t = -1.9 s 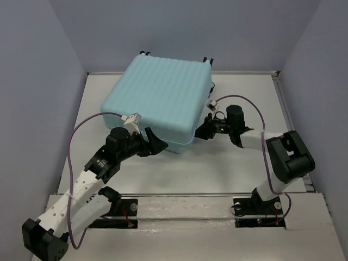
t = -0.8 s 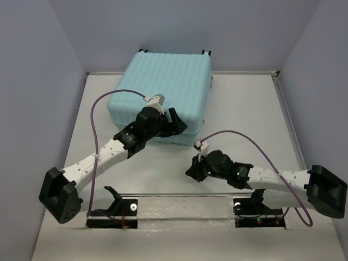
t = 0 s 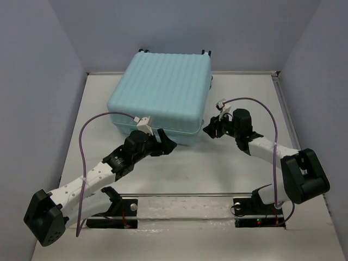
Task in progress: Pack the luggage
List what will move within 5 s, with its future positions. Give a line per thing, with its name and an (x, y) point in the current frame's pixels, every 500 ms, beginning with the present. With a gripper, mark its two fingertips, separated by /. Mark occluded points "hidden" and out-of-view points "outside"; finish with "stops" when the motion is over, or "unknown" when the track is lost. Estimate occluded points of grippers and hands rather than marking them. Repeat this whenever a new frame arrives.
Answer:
light blue suitcase: (162, 97) (162, 97) (161, 98) (164, 95) (166, 92) (159, 95) (150, 98) stops
robot's left gripper: (163, 144)/(176, 144) (167, 141)/(179, 140) (169, 138)/(181, 137) (177, 126)/(190, 125) (171, 117)/(185, 115) (152, 126)/(166, 124) (149, 132)/(163, 130) (152, 132)/(167, 130) (153, 132)/(167, 131) (153, 134)/(168, 132) (162, 133)/(176, 133)
robot's right gripper: (203, 128)/(208, 124) (199, 124)/(203, 120) (199, 123)/(200, 122) (189, 151)/(190, 151) (215, 138)/(217, 137) (204, 120)/(210, 119) (193, 135)/(199, 130) (185, 136)/(189, 129) (180, 133)/(182, 128) (179, 130)/(180, 130) (172, 145)/(173, 144)

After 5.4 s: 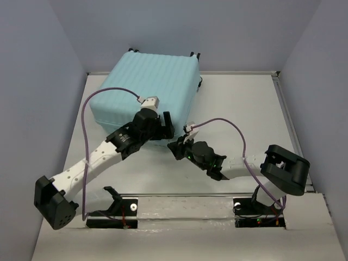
light blue suitcase: (147, 98) (147, 98) (161, 101) (184, 105) (194, 104) (199, 105) (201, 105) (200, 105) (198, 105) (194, 104) (191, 101)
robot's left gripper: (155, 128)/(173, 128) (64, 92)/(79, 77) (91, 111)/(97, 101) (141, 130)/(146, 124) (152, 143)/(159, 138) (132, 107)/(146, 98) (143, 89)/(152, 78) (151, 81)/(153, 73) (138, 62)/(139, 55) (128, 81)/(128, 81) (146, 111)/(146, 111)
robot's right gripper: (167, 145)/(167, 145) (168, 148)/(168, 148) (168, 148)/(169, 147) (180, 147)/(180, 147) (177, 157)/(177, 157) (197, 154)/(197, 154) (195, 158)/(196, 158) (195, 159)/(195, 158) (194, 156)/(195, 156) (194, 156)/(194, 156) (193, 155)/(199, 151)

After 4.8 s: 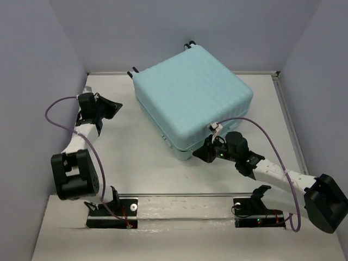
light blue suitcase: (191, 101) (191, 101) (191, 101) (191, 101) (191, 101) (196, 100) (206, 97) (203, 99) stops
robot's left gripper: (122, 104)/(122, 104) (160, 144)/(160, 144) (167, 144)/(167, 144) (169, 145)/(169, 145) (174, 148)/(174, 148) (176, 147)/(176, 147) (197, 147)/(198, 147) (135, 98)/(148, 90) (144, 84)/(154, 73) (145, 82)/(152, 71) (144, 81)/(148, 73)
robot's right gripper: (193, 152)/(194, 151) (193, 156)/(200, 152) (185, 155)/(191, 150) (188, 151)/(191, 149) (188, 150)/(191, 148) (187, 154)/(188, 154) (194, 155)/(195, 154) (194, 159)/(195, 159) (193, 160)/(194, 159) stops

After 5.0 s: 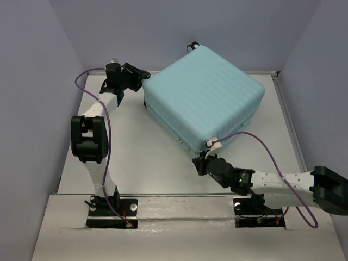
light blue suitcase: (202, 100) (167, 101) (159, 100) (183, 98) (190, 96) stops
robot's left gripper: (144, 81)/(148, 73) (103, 101)/(106, 93) (102, 123)/(104, 115) (147, 131)/(151, 126) (161, 133)/(161, 133) (159, 134)/(161, 133) (148, 138)/(159, 137) (148, 140)/(160, 139) (149, 140)/(160, 139) (149, 140)/(161, 139) (156, 135)/(167, 134)
robot's right gripper: (191, 160)/(192, 159) (187, 150)/(187, 149) (180, 145)/(181, 144) (185, 136)/(186, 136) (184, 151)/(185, 150) (221, 137)/(230, 138) (224, 126)/(231, 125) (224, 122)/(232, 119) (229, 121)/(233, 120) (229, 117)/(230, 117) (214, 124)/(214, 124)

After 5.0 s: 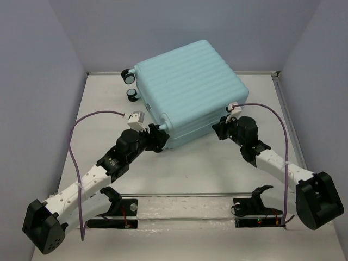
light blue suitcase: (189, 94) (189, 94) (188, 94) (186, 93) (186, 92) (189, 90) (189, 90) (197, 93) (201, 97) stops
robot's left gripper: (156, 135)/(167, 134) (155, 135)/(167, 134) (152, 130)/(164, 128) (152, 129)/(158, 128) (153, 128)/(160, 127) (156, 126)/(164, 125) (154, 126)/(161, 124) (196, 143)/(206, 144) (125, 96)/(143, 90) (125, 101)/(143, 103) (132, 96)/(148, 99)
robot's right gripper: (212, 125)/(213, 125) (214, 128)/(220, 126) (223, 122)/(233, 120) (222, 118)/(227, 116) (221, 117)/(221, 117) (171, 140)/(172, 139) (155, 131)/(156, 131) (187, 145)/(188, 145) (194, 154)/(195, 154) stops

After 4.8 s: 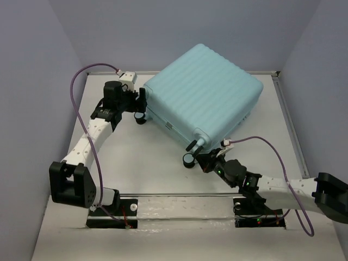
light blue suitcase: (202, 98) (202, 98) (198, 94) (197, 90) (192, 91) (191, 91) (191, 91) (193, 91) (198, 90) (198, 92) (194, 96)
robot's left gripper: (129, 100)/(146, 103) (137, 93)/(148, 96) (135, 94)/(146, 95) (152, 121)/(162, 122) (177, 122)/(177, 122) (116, 112)/(136, 109) (127, 105)/(145, 106) (132, 109)/(142, 111) (150, 118)/(160, 119) (156, 124)/(165, 124) (157, 134)/(166, 135)
robot's right gripper: (193, 156)/(194, 156) (193, 157)/(193, 156) (197, 145)/(198, 145) (216, 135)/(217, 135) (199, 140)/(200, 140) (201, 141)/(202, 141) (200, 142)/(200, 142) (201, 141)/(202, 140) (220, 133)/(221, 133) (225, 133)/(239, 137) (243, 122)/(255, 126)

